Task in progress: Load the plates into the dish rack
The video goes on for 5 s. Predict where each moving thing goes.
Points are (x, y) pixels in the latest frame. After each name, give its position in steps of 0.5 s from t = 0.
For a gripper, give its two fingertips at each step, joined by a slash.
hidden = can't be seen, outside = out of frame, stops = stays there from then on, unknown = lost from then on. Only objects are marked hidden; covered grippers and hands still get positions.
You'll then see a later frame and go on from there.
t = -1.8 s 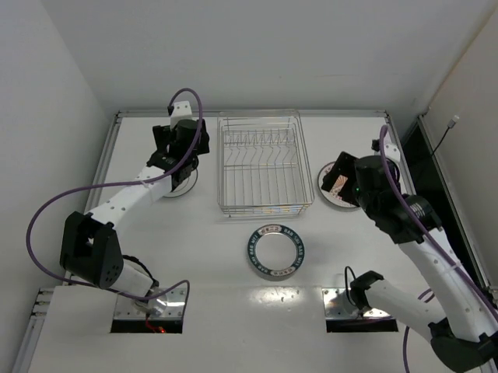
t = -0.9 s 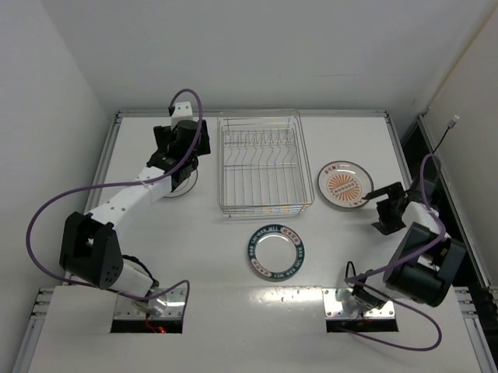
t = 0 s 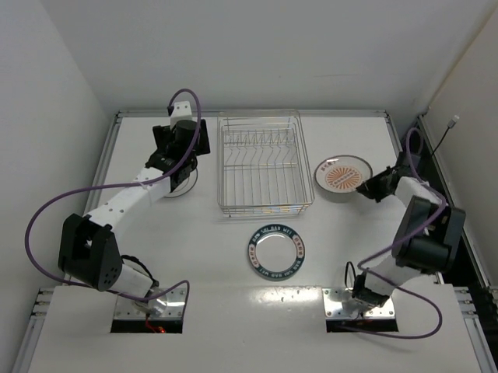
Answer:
plate with orange sunburst pattern: (343, 174) (316, 109) (295, 131) (292, 136) stops
plate with dark green lettered rim: (276, 251) (276, 251) (276, 251) (276, 251) (276, 251) (276, 251) (274, 246) (284, 232) (312, 142) hidden (284, 138)
right gripper: (356, 187)/(358, 190) (330, 124)/(330, 129) (294, 129)/(299, 129) (284, 132)/(295, 125) (302, 194)/(317, 200) (299, 240)/(313, 252) (293, 251)/(299, 258) (305, 237)/(306, 241) (330, 156)/(332, 162) (290, 132)/(294, 133) (280, 134)/(286, 134)

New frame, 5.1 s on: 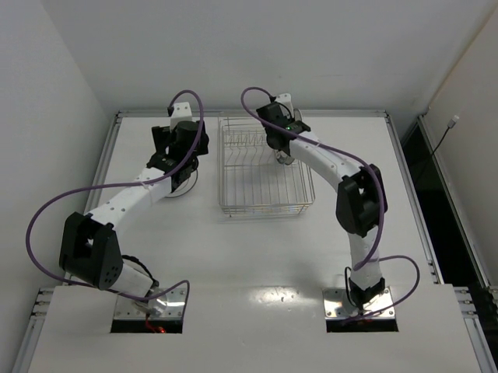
white plate with thin dark rings: (175, 176) (175, 176) (175, 176) (175, 176) (169, 173) (174, 152) (229, 107) (272, 118) (275, 126) stops
left gripper: (154, 129)/(204, 122) (173, 137)/(204, 142) (188, 147)/(197, 162) (190, 157)/(194, 166) (185, 159)/(188, 164) (176, 140)/(180, 141) (229, 99)/(232, 104) (270, 107)/(273, 110) (272, 113)/(276, 116) stops
right gripper: (280, 137)/(286, 137) (297, 138)/(309, 145) (307, 153)/(320, 159) (317, 159)/(331, 165) (327, 161)/(341, 168) (343, 173)/(357, 181) (347, 185)/(360, 191) (354, 196)/(366, 203) (352, 201)/(365, 206) stops

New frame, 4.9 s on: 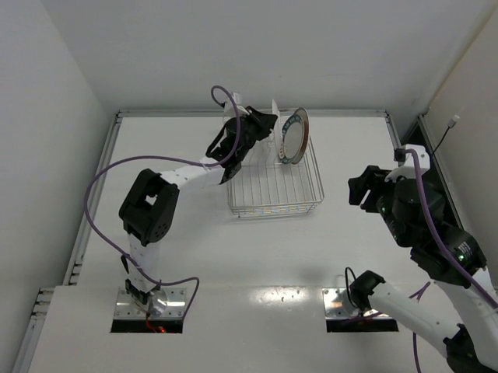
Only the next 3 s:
white plate with thin dark rings: (276, 127) (285, 125) (284, 128) (279, 134) (280, 138) stops
left gripper: (275, 115)/(278, 118) (279, 114)/(283, 117) (279, 118)/(283, 119) (275, 123)/(279, 123) (278, 126)/(282, 126) (277, 108)/(291, 126) (259, 120)/(269, 151)
right gripper: (351, 203)/(363, 208) (351, 203)/(363, 208) (351, 204)/(363, 210) (350, 206)/(362, 210) (349, 207)/(361, 211) (349, 206)/(362, 211) (327, 200)/(344, 204)

